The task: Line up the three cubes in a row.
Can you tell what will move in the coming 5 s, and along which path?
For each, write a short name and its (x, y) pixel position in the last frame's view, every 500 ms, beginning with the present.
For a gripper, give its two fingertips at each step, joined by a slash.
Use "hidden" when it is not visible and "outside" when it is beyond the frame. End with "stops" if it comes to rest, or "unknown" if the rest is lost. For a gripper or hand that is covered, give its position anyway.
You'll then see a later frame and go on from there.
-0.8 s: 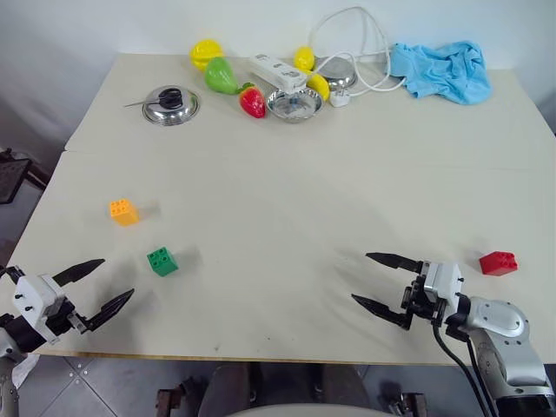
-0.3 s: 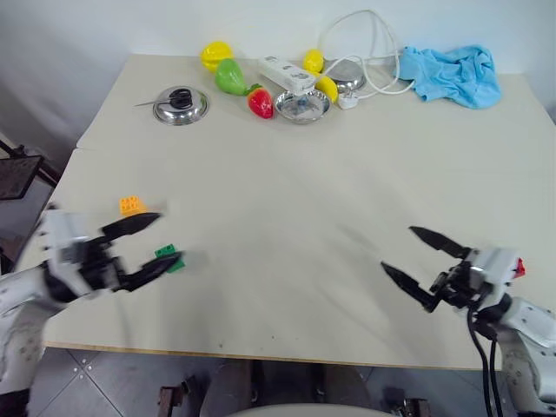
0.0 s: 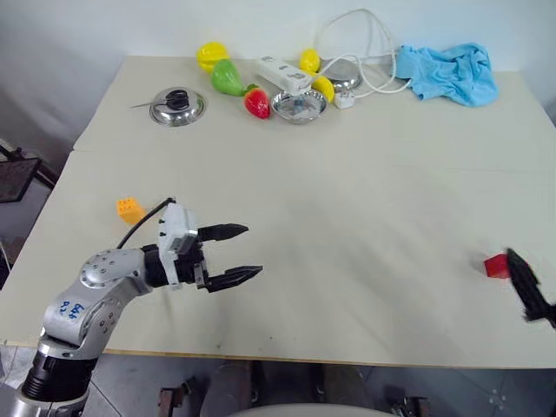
red toy block: (501, 266) (492, 255) (505, 264) (464, 240) (398, 230) (362, 237) (363, 238) (364, 239) (363, 239) (366, 239) (369, 240)
green toy block: hidden hidden hidden hidden hidden hidden hidden (166, 262) (187, 258) (245, 247) (294, 238)
left gripper: (249, 228)/(263, 268) (286, 244)/(296, 285) (285, 241)/(294, 283) (280, 231)/(291, 275) (267, 225)/(277, 271) (244, 229)/(255, 274) (185, 247)/(204, 287) (127, 265)/(152, 300) (157, 252)/(178, 285) (232, 238)/(244, 264) (293, 227)/(298, 248)
right gripper: (549, 226)/(509, 248) (554, 248)/(522, 276) (528, 255)/(502, 269) (472, 231)/(454, 243) (401, 219)/(394, 237) (361, 225)/(363, 250) (355, 231)/(359, 267) (350, 237)/(355, 284) (369, 246)/(371, 296) (400, 249)/(394, 295) (427, 251)/(413, 293)

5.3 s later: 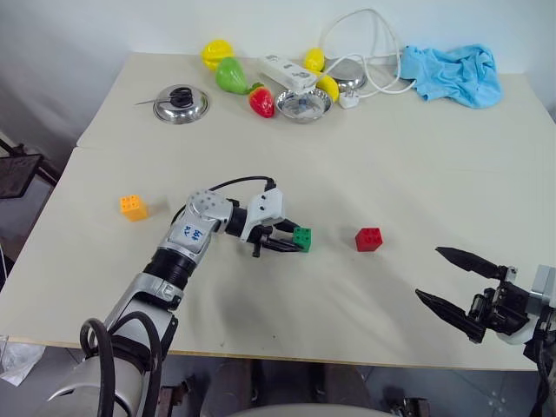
orange toy block: (134, 208) (133, 208) (127, 209) (129, 209) (133, 209) (139, 206) (183, 199) (237, 225) stops
left gripper: (301, 228)/(305, 248) (303, 222)/(302, 249) (200, 202)/(218, 241) (115, 218)/(153, 232) (91, 226)/(135, 221) (124, 204)/(162, 203) (177, 197)/(195, 204) (235, 213)/(241, 236) (226, 209)/(231, 236) (197, 209)/(206, 245) (180, 223)/(196, 260)
right gripper: (435, 248)/(415, 290) (427, 255)/(408, 296) (373, 222)/(362, 271) (347, 221)/(343, 270) (337, 224)/(336, 273) (337, 224)/(335, 273) (355, 232)/(349, 280) (397, 249)/(386, 295) (399, 252)/(388, 300) (399, 245)/(390, 293) (402, 240)/(394, 288)

